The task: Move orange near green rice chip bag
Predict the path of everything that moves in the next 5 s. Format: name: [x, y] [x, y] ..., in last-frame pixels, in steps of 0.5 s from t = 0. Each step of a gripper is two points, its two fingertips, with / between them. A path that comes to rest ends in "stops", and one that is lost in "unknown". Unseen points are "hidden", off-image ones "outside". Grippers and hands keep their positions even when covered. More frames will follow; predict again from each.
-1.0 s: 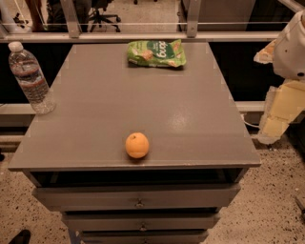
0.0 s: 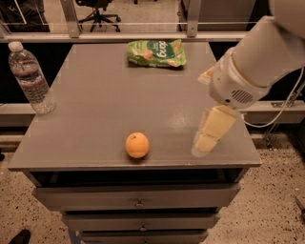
orange: [137, 145] [137, 145] [137, 145] [137, 145] [137, 145] [145, 132] [162, 112] [173, 96] [170, 90] [159, 75] [157, 68]
robot gripper: [198, 153]/[200, 79] [154, 162]/[165, 94] [138, 168]/[153, 102] [130, 169]/[147, 112] [129, 161]/[140, 128] [136, 144]/[143, 123] [152, 124]/[160, 104] [164, 108]/[171, 89] [162, 101]/[170, 82] [150, 84]/[158, 69] [149, 76]/[156, 62]

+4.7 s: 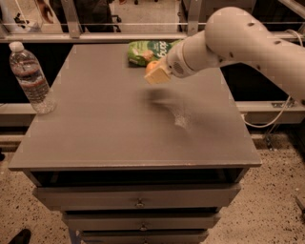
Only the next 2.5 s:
orange: [155, 70] [158, 67] [161, 64] [162, 63] [162, 66] [162, 70]
robot gripper: [147, 79]/[154, 64] [149, 75]/[156, 61] [152, 71]/[159, 58] [153, 70]/[160, 57] [150, 75]/[159, 57] [146, 79]/[159, 57]

